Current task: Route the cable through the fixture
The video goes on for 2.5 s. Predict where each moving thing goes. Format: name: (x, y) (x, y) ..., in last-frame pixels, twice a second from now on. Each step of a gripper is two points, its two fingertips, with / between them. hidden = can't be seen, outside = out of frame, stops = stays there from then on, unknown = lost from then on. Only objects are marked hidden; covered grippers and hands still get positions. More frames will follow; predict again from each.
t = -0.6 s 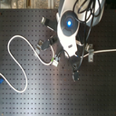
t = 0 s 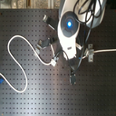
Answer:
robot's right gripper: (65, 41)/(65, 40) (71, 44)/(71, 43) (70, 44)/(70, 43) (70, 47)/(70, 46) (68, 47)/(68, 46) (66, 45)/(67, 45)

